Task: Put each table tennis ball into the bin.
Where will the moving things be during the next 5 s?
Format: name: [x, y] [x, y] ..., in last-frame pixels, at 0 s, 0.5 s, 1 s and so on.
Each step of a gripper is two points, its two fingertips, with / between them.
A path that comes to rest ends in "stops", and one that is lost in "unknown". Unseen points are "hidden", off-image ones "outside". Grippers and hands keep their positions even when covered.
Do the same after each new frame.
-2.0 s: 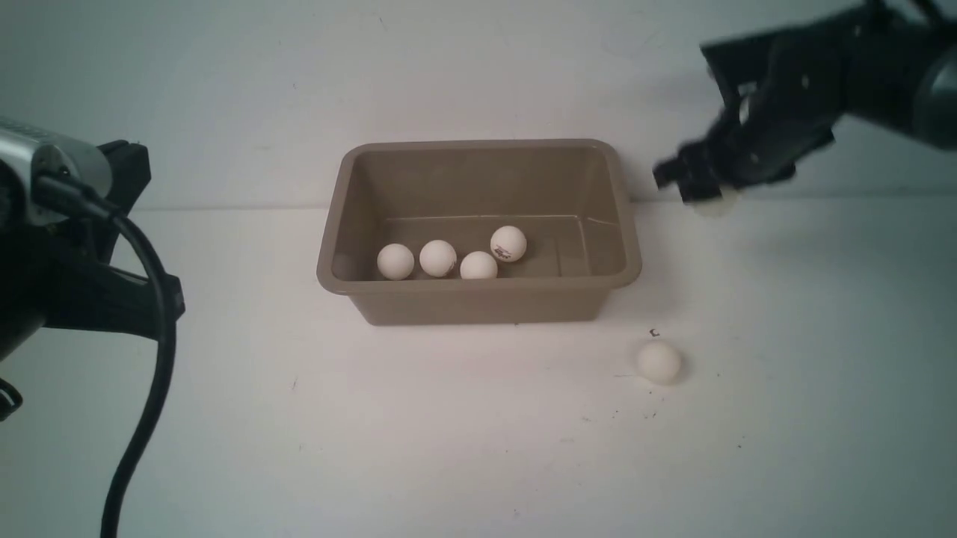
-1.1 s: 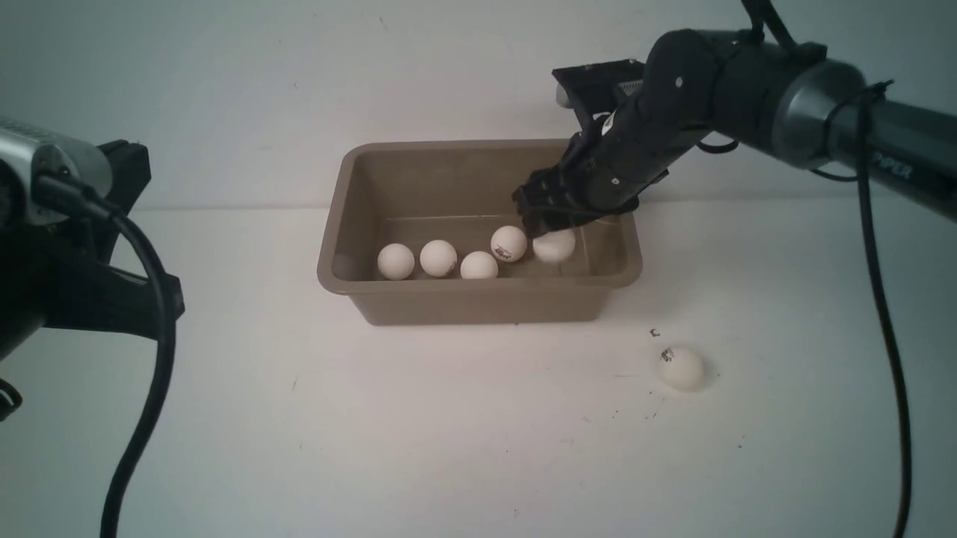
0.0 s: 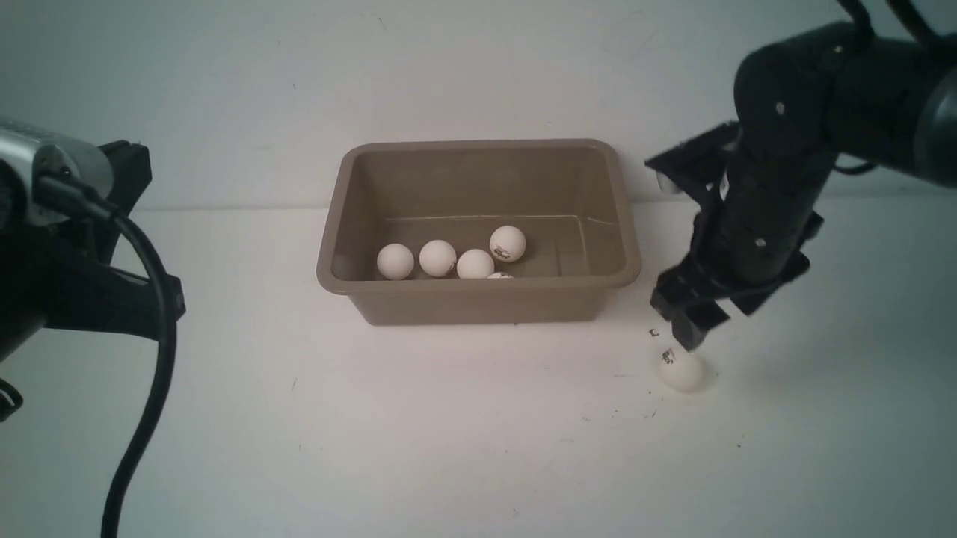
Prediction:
white table tennis ball: [499, 290] [519, 288] stops
white table tennis ball: [682, 369] [682, 369] [682, 369] [682, 369] [713, 294] [711, 217] [596, 165] [583, 215] hidden hidden hidden
right gripper: [689, 344]/[748, 309] [664, 356]/[719, 324] [659, 372]/[713, 341] [662, 384]/[704, 354] [693, 309]/[733, 280] [690, 230]/[729, 205] [576, 171]/[617, 155] [570, 209]/[608, 192] [601, 139]/[638, 127] [619, 97]/[655, 88] outside

